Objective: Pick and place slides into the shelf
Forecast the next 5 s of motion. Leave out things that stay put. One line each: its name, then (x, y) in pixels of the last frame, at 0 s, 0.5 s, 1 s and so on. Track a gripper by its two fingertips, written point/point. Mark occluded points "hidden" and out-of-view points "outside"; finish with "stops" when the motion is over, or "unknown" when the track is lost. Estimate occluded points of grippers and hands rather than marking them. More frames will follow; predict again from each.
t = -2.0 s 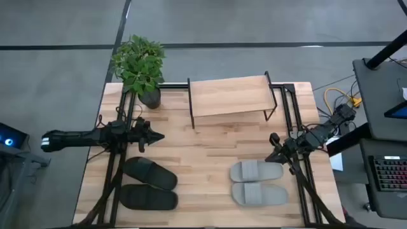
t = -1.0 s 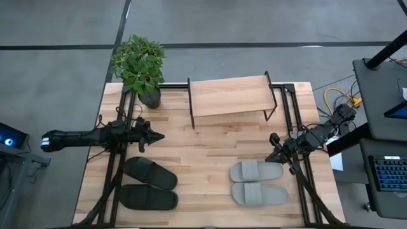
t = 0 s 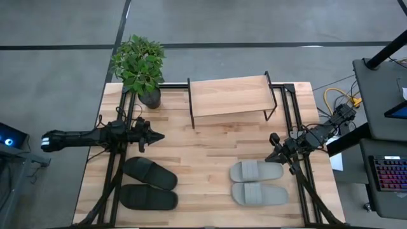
robot's right gripper: (265, 160)/(265, 160) (265, 160)/(265, 160) (265, 160)/(265, 160) (265, 160)/(265, 160) (265, 160)/(265, 160) (265, 160)/(265, 160) (265, 160)/(265, 160) (264, 158)/(264, 158) (265, 154)/(265, 154) (268, 152)/(266, 150) (259, 144)/(257, 142)

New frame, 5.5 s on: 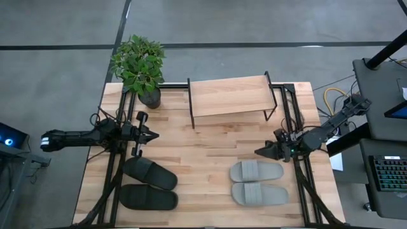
light gray slide sandal: (256, 171) (256, 171) (256, 171) (256, 171) (256, 171) (256, 171) (255, 171) (254, 171) (254, 171) (253, 167) (251, 158)
robot's right gripper: (256, 154)/(254, 152) (255, 160)/(258, 157) (262, 162)/(265, 160) (260, 166)/(263, 165) (257, 166)/(260, 166) (255, 168)/(257, 168) (250, 167)/(252, 167) (251, 169)/(253, 168) (252, 169)/(252, 169) (250, 166)/(250, 166) (248, 157)/(248, 157)

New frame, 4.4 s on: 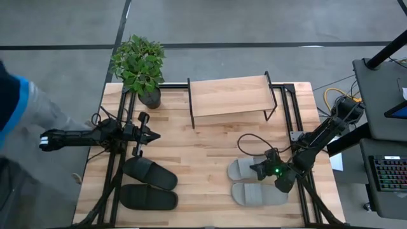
light gray slide sandal: (254, 169) (251, 160) (254, 143) (255, 134) (256, 132) (258, 129) (260, 126) stops
robot's left gripper: (162, 138)/(162, 138) (162, 138)/(162, 138) (162, 138)/(162, 138) (159, 134)/(159, 134) (170, 124)/(170, 131) (200, 119)/(200, 128) (219, 120)/(218, 129) (219, 114)/(219, 121) (225, 118)/(224, 126) (233, 119)/(232, 126) (234, 121)/(234, 122)
robot's right gripper: (250, 166)/(250, 166) (248, 161)/(248, 161) (252, 143)/(252, 143) (252, 137)/(252, 137) (252, 136)/(252, 136) (254, 133)/(254, 133) stops

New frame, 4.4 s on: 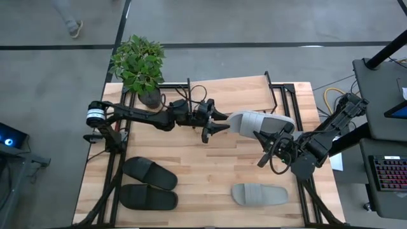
light gray slide sandal: (261, 125) (260, 124) (259, 123) (258, 122) (247, 118) (241, 119) (240, 123) (238, 129) (237, 131) stops
robot's left gripper: (231, 119)/(230, 126) (234, 121)/(234, 124) (233, 121)/(233, 122) (230, 117)/(230, 118) (220, 107)/(220, 108) (216, 108)/(216, 108) (216, 112)/(216, 112) (216, 117)/(216, 117) (215, 119)/(215, 119) stops
robot's right gripper: (254, 131)/(254, 131) (254, 131)/(254, 131) (254, 132)/(254, 132) (257, 130)/(258, 128) (261, 135)/(262, 132) (258, 148)/(259, 145) (247, 151)/(250, 146) (240, 139)/(241, 135) (237, 134)/(237, 130) (239, 133)/(240, 129) (235, 135)/(235, 131)

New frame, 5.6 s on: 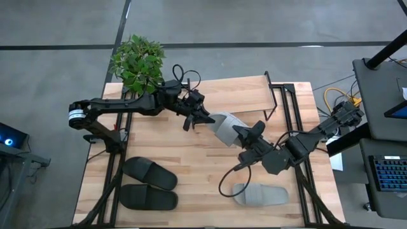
light gray slide sandal: (235, 133) (236, 133) (239, 130) (244, 119) (250, 105) (251, 98) (254, 92) (256, 90) stops
robot's left gripper: (215, 120)/(215, 121) (215, 120)/(215, 121) (217, 108)/(215, 115) (215, 104)/(213, 112) (214, 112)/(212, 119) (208, 108)/(205, 116) stops
robot's right gripper: (233, 127)/(233, 126) (234, 125)/(234, 125) (241, 119)/(241, 119) (252, 106)/(252, 106) (259, 89)/(259, 89) (264, 85)/(264, 85) (261, 80)/(261, 80) (263, 78)/(263, 78) (266, 79)/(266, 79) stops

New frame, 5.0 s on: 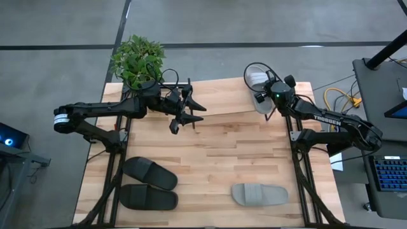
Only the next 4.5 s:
robot's right gripper: (268, 79)/(269, 78) (267, 83)/(273, 80) (267, 86)/(275, 83) (265, 93)/(272, 89) (259, 103)/(263, 98) (256, 122)/(256, 117) (259, 132)/(261, 128) (260, 144)/(261, 140) (261, 150)/(263, 147) (264, 159)/(266, 155)

